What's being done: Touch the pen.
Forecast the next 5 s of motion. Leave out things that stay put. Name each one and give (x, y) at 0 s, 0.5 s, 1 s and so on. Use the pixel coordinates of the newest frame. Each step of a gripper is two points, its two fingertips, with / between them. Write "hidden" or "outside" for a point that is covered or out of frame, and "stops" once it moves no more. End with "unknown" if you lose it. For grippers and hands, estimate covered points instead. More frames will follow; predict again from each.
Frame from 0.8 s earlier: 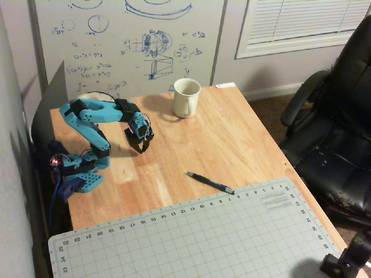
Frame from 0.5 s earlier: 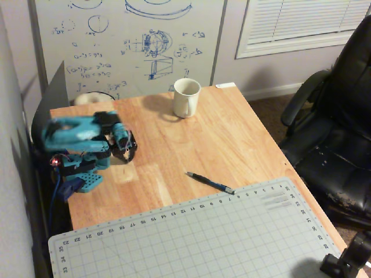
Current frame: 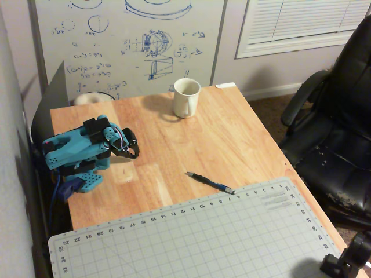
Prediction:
black robot gripper: (134, 159)/(137, 157) (153, 148)/(156, 146) (178, 148)/(181, 146) (200, 164)/(203, 163) (209, 177)/(212, 175) (210, 180)/(213, 178) stops

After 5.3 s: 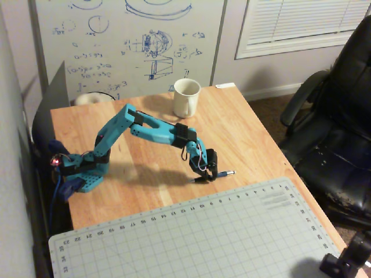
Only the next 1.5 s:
black robot gripper: (211, 181)/(214, 180) (215, 172)/(218, 170) (215, 173)/(218, 171) (212, 176)/(215, 174)

